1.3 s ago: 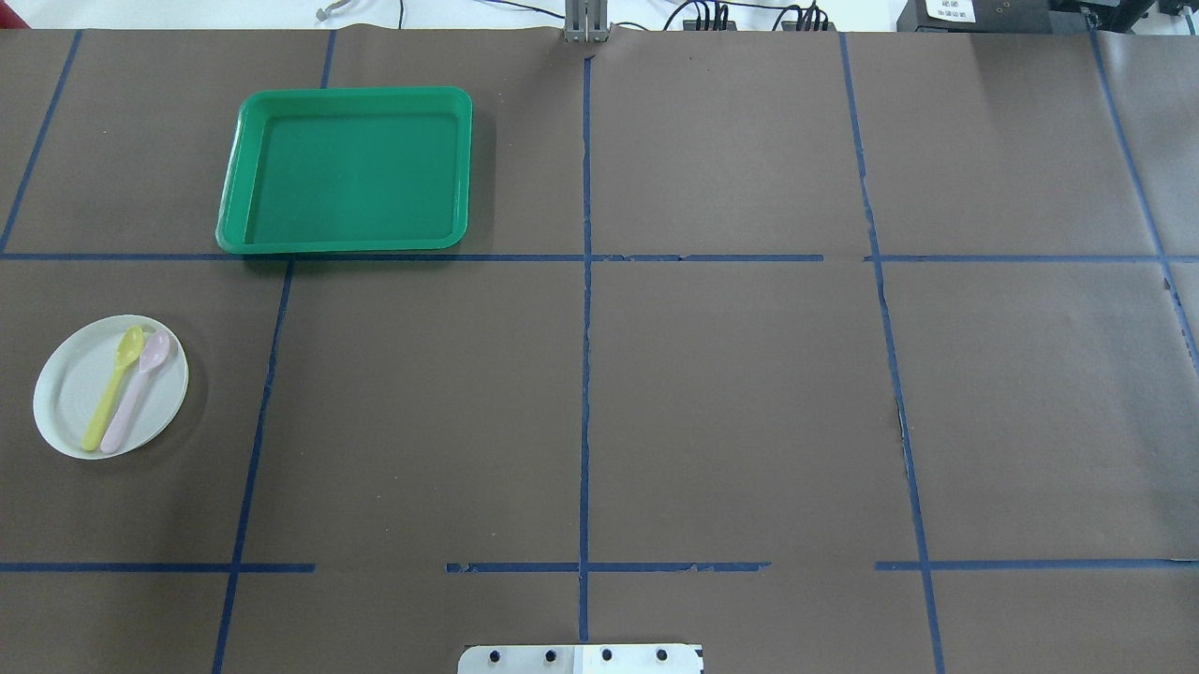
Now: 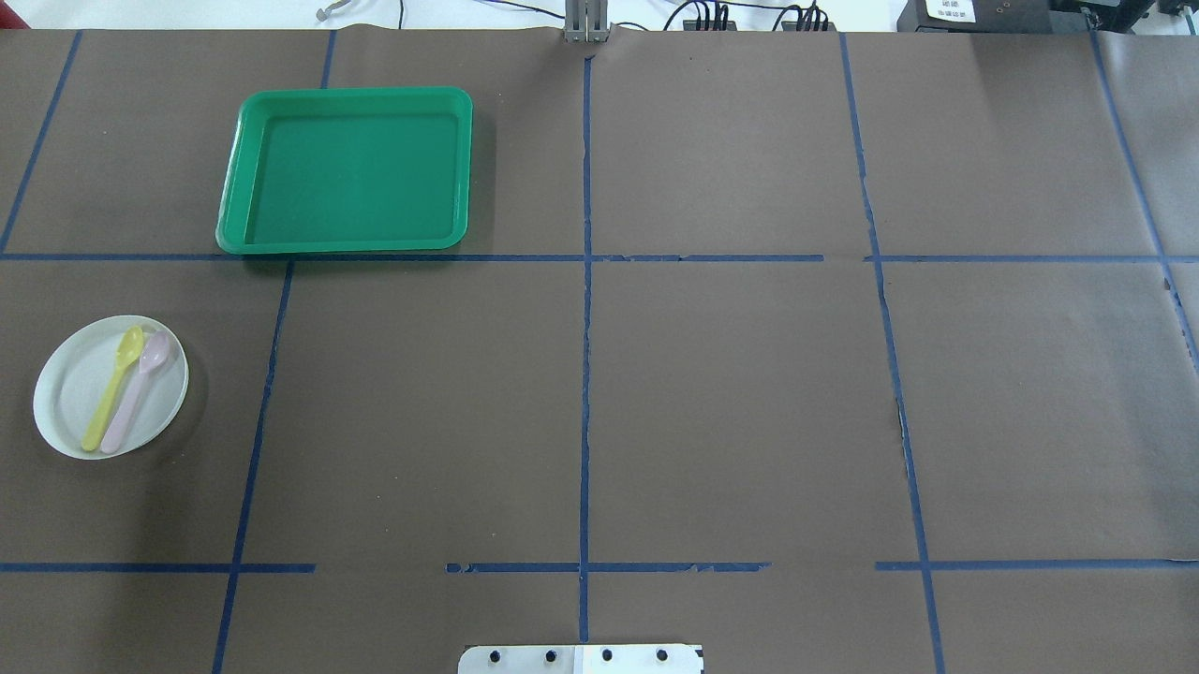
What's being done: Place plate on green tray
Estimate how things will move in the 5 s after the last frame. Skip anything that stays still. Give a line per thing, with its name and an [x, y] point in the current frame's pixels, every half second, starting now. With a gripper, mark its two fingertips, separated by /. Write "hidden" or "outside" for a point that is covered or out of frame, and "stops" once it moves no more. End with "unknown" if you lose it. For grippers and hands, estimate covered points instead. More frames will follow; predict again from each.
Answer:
white round plate: [111, 386] [111, 386] [111, 386] [111, 386] [127, 376] [135, 344] [157, 301] [226, 248] [296, 195] [341, 171] [347, 178]
yellow plastic spoon: [114, 384] [114, 384] [114, 384] [114, 384] [133, 368] [140, 337] [161, 296] [228, 244] [295, 192] [339, 170] [345, 178]
pink plastic spoon: [137, 388] [137, 388] [137, 388] [137, 388] [155, 369] [165, 335] [188, 292] [254, 241] [320, 190] [363, 168] [367, 174]
robot's left gripper: outside outside/[32, 318] [22, 344]/[81, 345] [41, 355]/[93, 357] [73, 367]/[82, 367] [84, 369]/[86, 369] [83, 283]/[84, 283] [178, 176]/[179, 175] [258, 153]/[260, 153] [278, 163]/[282, 163] [259, 159]/[295, 154]

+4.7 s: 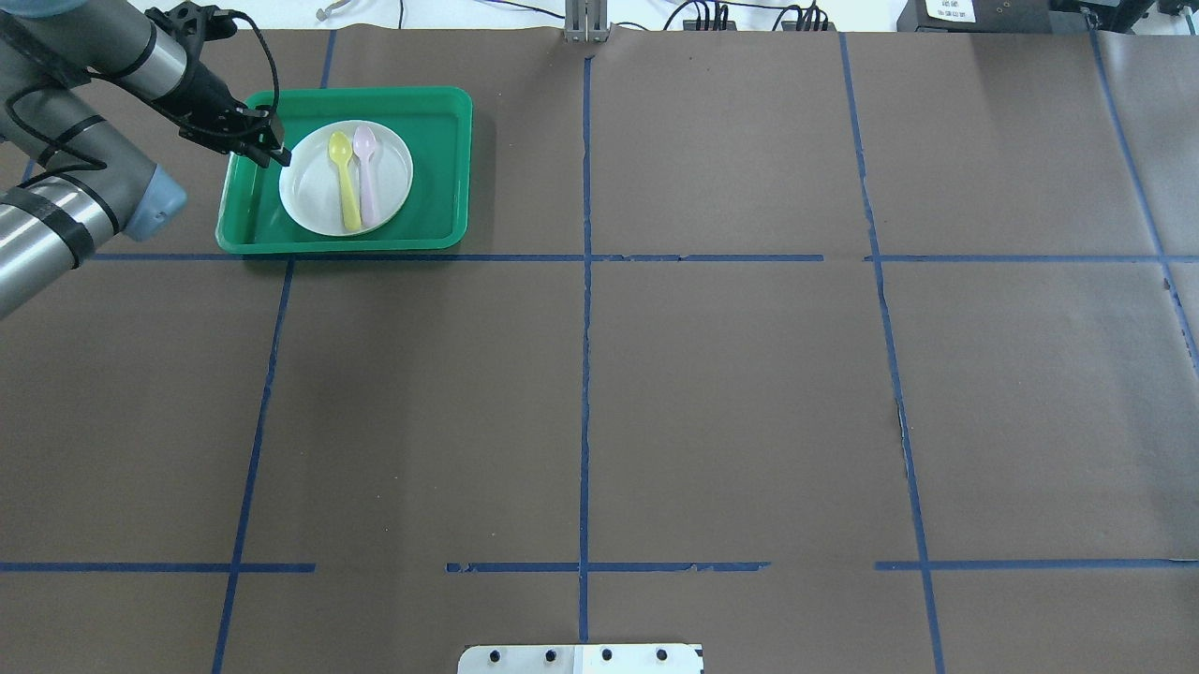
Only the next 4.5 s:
robot's left gripper: [275, 163]/[286, 162] [238, 151]/[289, 142] [109, 149]/[172, 139] outside outside outside outside stops

